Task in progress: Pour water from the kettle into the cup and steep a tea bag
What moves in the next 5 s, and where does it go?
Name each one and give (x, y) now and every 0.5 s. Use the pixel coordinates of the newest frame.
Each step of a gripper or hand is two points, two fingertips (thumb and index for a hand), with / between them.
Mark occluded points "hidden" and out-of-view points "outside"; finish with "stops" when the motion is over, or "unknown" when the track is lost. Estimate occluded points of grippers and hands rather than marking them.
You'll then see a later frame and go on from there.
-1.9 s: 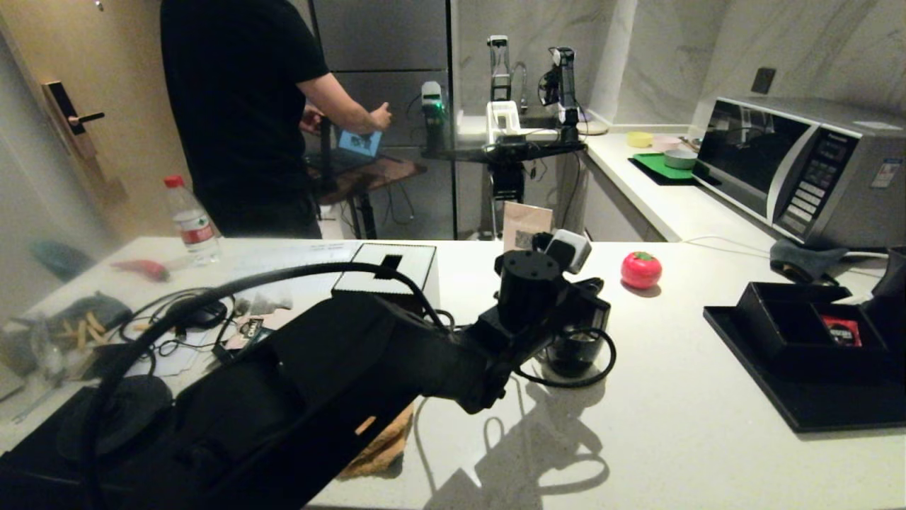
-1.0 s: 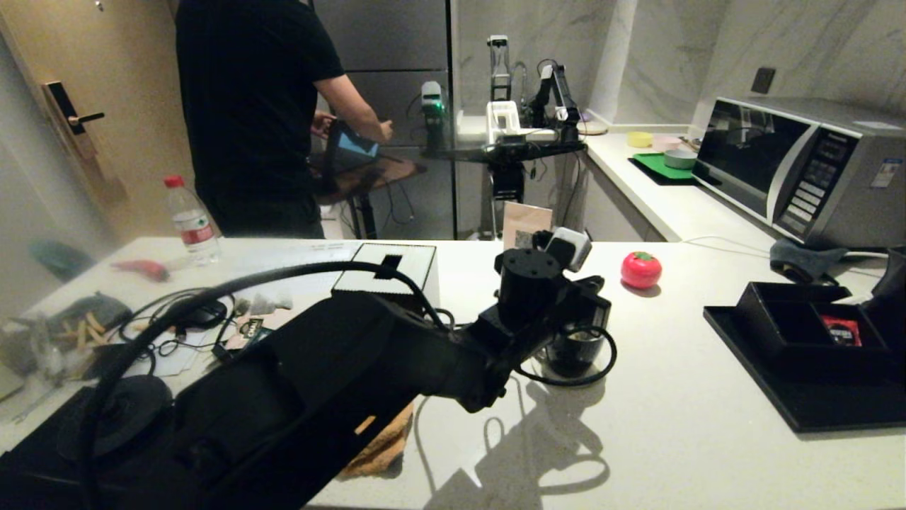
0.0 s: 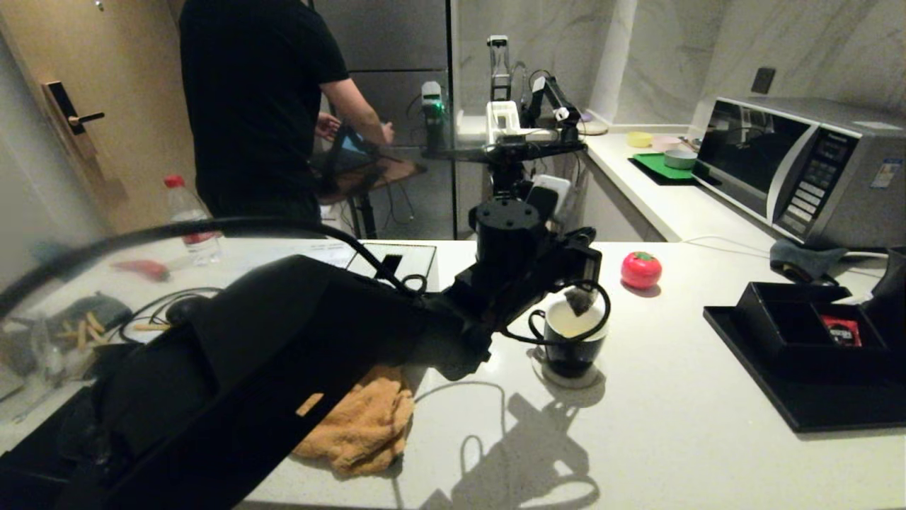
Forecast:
tea bag: (580, 300) (572, 318) (567, 327) (565, 323) (563, 318) (561, 308) (558, 309) (556, 310) (544, 284) (515, 256) (473, 241)
person's right hand: (386, 127)/(392, 123) (387, 129)/(393, 125) (387, 128)/(393, 123) (384, 121)/(391, 115) (381, 114)/(388, 107) (374, 103)/(381, 97) (358, 91)/(357, 82) (345, 91)/(342, 82) (361, 100)/(364, 91) (366, 113)/(374, 104) (364, 119)/(374, 111)
person's left hand: (333, 125)/(341, 122) (334, 126)/(342, 122) (333, 125)/(341, 121) (329, 123)/(337, 119) (325, 121)/(334, 117) (315, 118)/(324, 115) (304, 122)/(314, 125) outside outside outside outside
robot's left gripper: (588, 231)/(590, 231) (577, 261)/(578, 262) (568, 288)/(569, 288) (569, 287)/(571, 288) (572, 264)/(574, 264) (566, 246)/(568, 246) (562, 252)/(564, 252) (560, 256)/(561, 256) (546, 225)/(547, 225) (517, 186)/(518, 187) (479, 171)/(480, 172)

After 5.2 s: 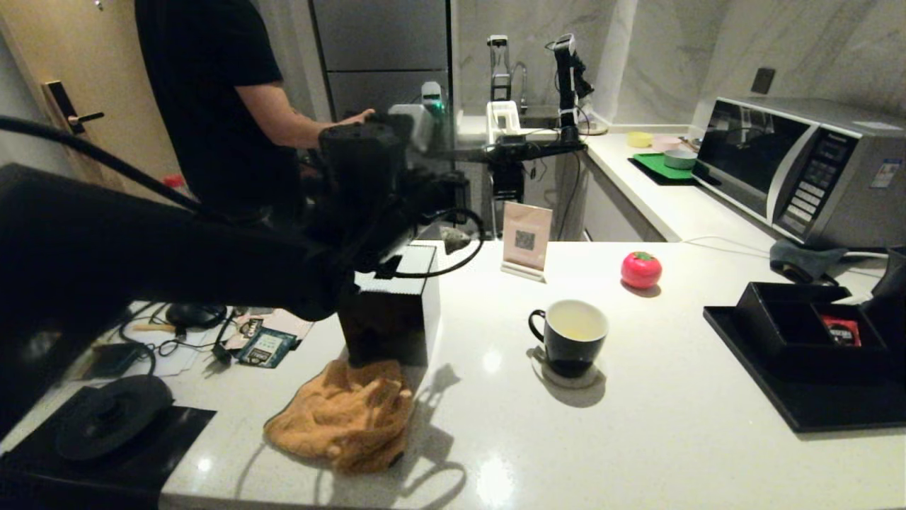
tea bag: (456, 239) (401, 242) (384, 256) (380, 264) (380, 266) (382, 266) stops
person's right hand: (364, 118)/(374, 111) (374, 105)/(380, 95) (380, 105)/(386, 97) (383, 106)/(389, 98) (380, 103)/(386, 93) (365, 97)/(371, 88) (350, 92)/(357, 83) (337, 91)/(344, 83) (328, 107)/(338, 101) (324, 118)/(336, 113) (325, 127)/(336, 122)
robot's left gripper: (456, 176)/(458, 176) (400, 182)/(401, 182) (377, 196)/(378, 196) (369, 211)/(371, 211) (381, 213)/(383, 214) (389, 207)/(390, 207) (393, 210)/(394, 210) (383, 221)/(385, 221) (372, 221)/(374, 221) (369, 214)/(370, 215) (373, 197)/(375, 197)

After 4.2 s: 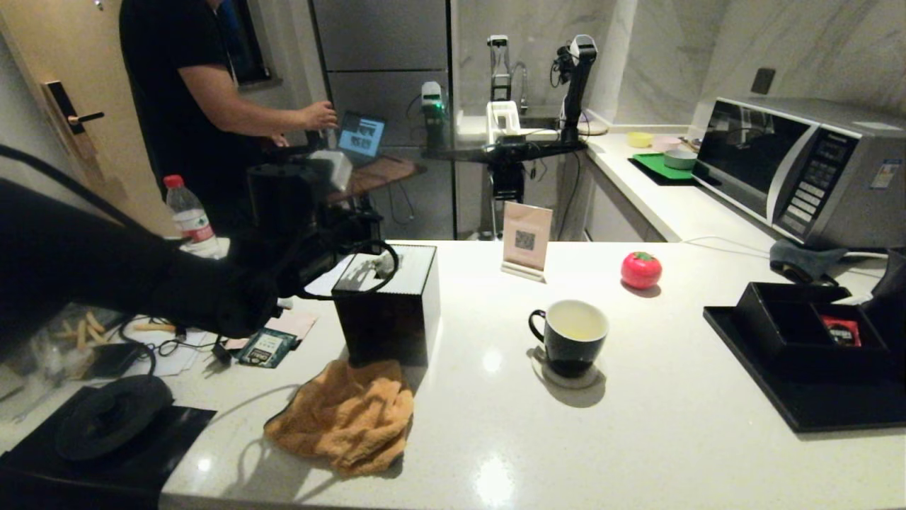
person's right hand: (324, 113)/(335, 108) (325, 122)/(336, 117) (325, 131)/(337, 126) (326, 138)/(338, 134) (310, 161)/(319, 166) (271, 216)/(271, 230) (275, 216)/(276, 231) (286, 217)/(285, 232) (292, 217)/(288, 233) (294, 213)/(291, 230) (290, 206)/(288, 223)
person's left hand: (279, 143)/(289, 144) outside outside outside (287, 141)/(297, 140) (313, 137)/(328, 132) (313, 138)/(329, 132) (317, 139)/(334, 134) (307, 147)/(323, 143) (299, 153)/(314, 149) outside
robot's left gripper: (371, 216)/(373, 216) (372, 210)/(373, 210) (373, 195)/(375, 195) (374, 201)/(376, 201) (372, 219)/(374, 219) (373, 232)/(375, 232) (376, 197)/(378, 197) (379, 201)/(380, 201) (387, 209)/(388, 209) (377, 223)/(379, 222) (374, 209)/(375, 209)

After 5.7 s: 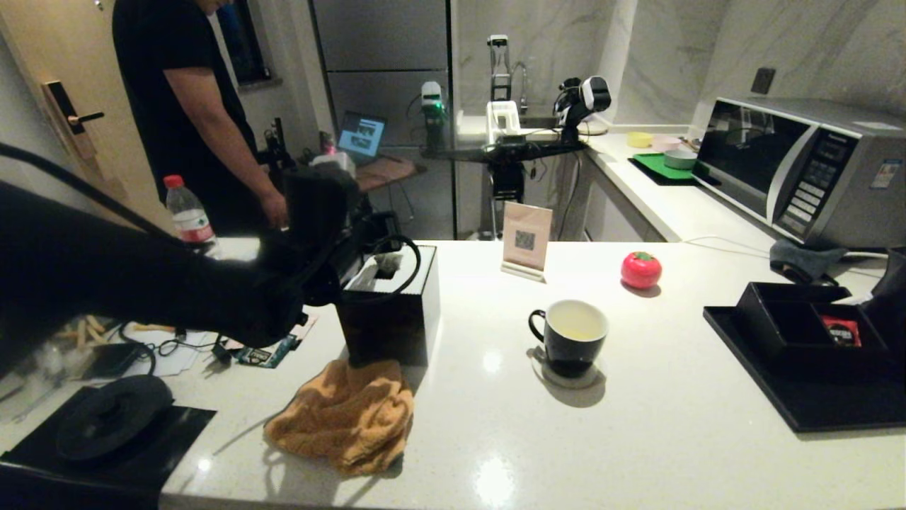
person's right hand: (289, 214)/(285, 229) (287, 217)/(282, 232) (269, 230)/(267, 245) (217, 217)/(224, 231) (149, 214)/(160, 225) (129, 202)/(135, 213) (143, 228)/(150, 239) stops
person's left hand: outside outside outside (246, 203)/(253, 215) (238, 211)/(245, 224) outside (235, 227)/(245, 237) (237, 227)/(247, 237) (238, 228)/(249, 237) (235, 227)/(247, 237) outside
robot's left gripper: (375, 220)/(376, 220) (372, 225)/(382, 224) (355, 228)/(398, 220) (343, 225)/(401, 215) (323, 234)/(386, 223) (303, 232)/(367, 218) (321, 231)/(385, 221) (331, 252)/(395, 245) (323, 225)/(387, 214) (328, 202)/(392, 190) (326, 201)/(390, 193)

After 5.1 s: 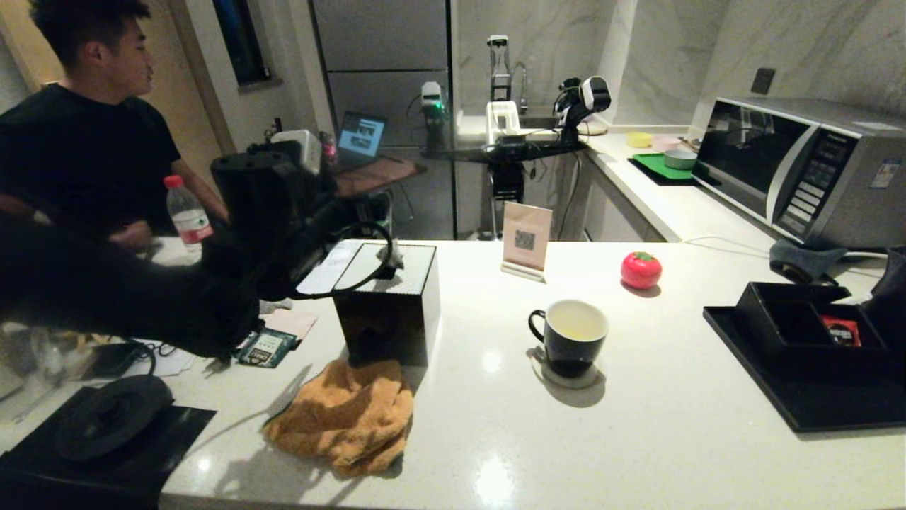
person's right hand: (143, 227)/(151, 237) (162, 216)/(171, 226) (181, 205)/(190, 215) (197, 197)/(206, 207) (199, 196)/(208, 206) (200, 195)/(210, 206) (203, 198)/(213, 208) (208, 206)/(216, 216) (210, 212)/(218, 222) (211, 218)/(219, 230) (205, 220)/(214, 231)
person's left hand: outside outside outside (194, 177)/(203, 187) (197, 178)/(206, 186) (199, 178)/(209, 186) (203, 181)/(214, 190) (209, 186)/(220, 197) (216, 194)/(226, 206) (223, 207)/(232, 223) (216, 213)/(225, 230)
robot's left gripper: (323, 200)/(387, 193) (307, 204)/(370, 196) (310, 213)/(372, 205) (314, 222)/(376, 224) (314, 229)/(377, 236) (304, 226)/(368, 233) (286, 237)/(351, 247) (264, 233)/(328, 256) (276, 211)/(336, 241) (285, 210)/(338, 251) (286, 231)/(326, 283)

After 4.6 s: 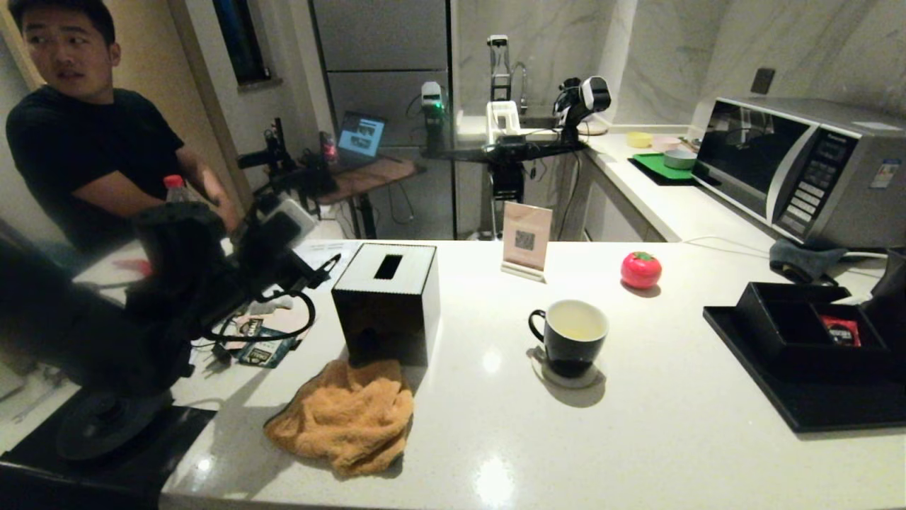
person's right hand: (211, 220)/(219, 231) (204, 220)/(213, 231) (178, 192)/(191, 201) outside outside outside outside outside (214, 227)/(228, 234) (213, 227)/(228, 234) (208, 231)/(221, 238)
person's left hand: (225, 210)/(234, 227) (213, 214)/(223, 231) (190, 184)/(199, 196) (190, 180)/(196, 194) (194, 190)/(200, 205) outside outside outside (218, 225)/(231, 234) (227, 225)/(241, 233) (297, 214)/(310, 224)
robot's left gripper: (286, 212)/(337, 256) (282, 228)/(321, 282) (270, 226)/(307, 281) (262, 212)/(306, 265) (266, 192)/(328, 232) (291, 175)/(356, 208) (323, 183)/(334, 188) (296, 182)/(298, 183) (190, 287)/(193, 288) (43, 474)/(46, 474) outside

